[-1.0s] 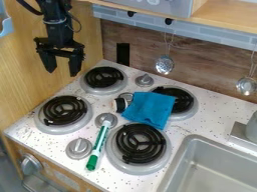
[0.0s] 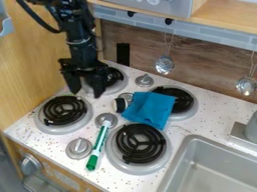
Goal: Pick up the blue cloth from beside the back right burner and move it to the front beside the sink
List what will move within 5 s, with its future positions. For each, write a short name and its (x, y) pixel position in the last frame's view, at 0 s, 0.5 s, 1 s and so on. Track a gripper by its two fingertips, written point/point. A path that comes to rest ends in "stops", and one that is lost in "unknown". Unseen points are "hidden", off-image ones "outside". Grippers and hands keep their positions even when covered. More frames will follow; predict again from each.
blue cloth: (150, 109) (150, 109) (150, 109) (150, 109) (150, 109) (150, 110) (150, 110) (151, 110) (155, 108) (146, 124) (137, 140)
black robot gripper: (75, 94)/(97, 98) (92, 96)/(114, 99) (109, 98)/(132, 101) (118, 103)/(140, 104) (121, 111)/(142, 107) (128, 113)/(148, 112) (136, 115)/(154, 117) (143, 115)/(152, 116) (146, 107)/(153, 108) (135, 120)/(142, 121) (124, 134)/(132, 135)

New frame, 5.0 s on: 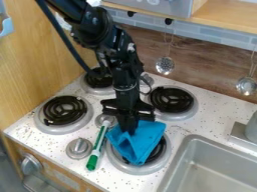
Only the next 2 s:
blue cloth: (137, 140) (129, 153) (140, 170) (154, 166) (166, 156)
black robot gripper: (124, 134)/(132, 135) (116, 148)/(124, 150) (127, 167)/(135, 169) (134, 161)/(147, 164) (131, 149)/(154, 153)

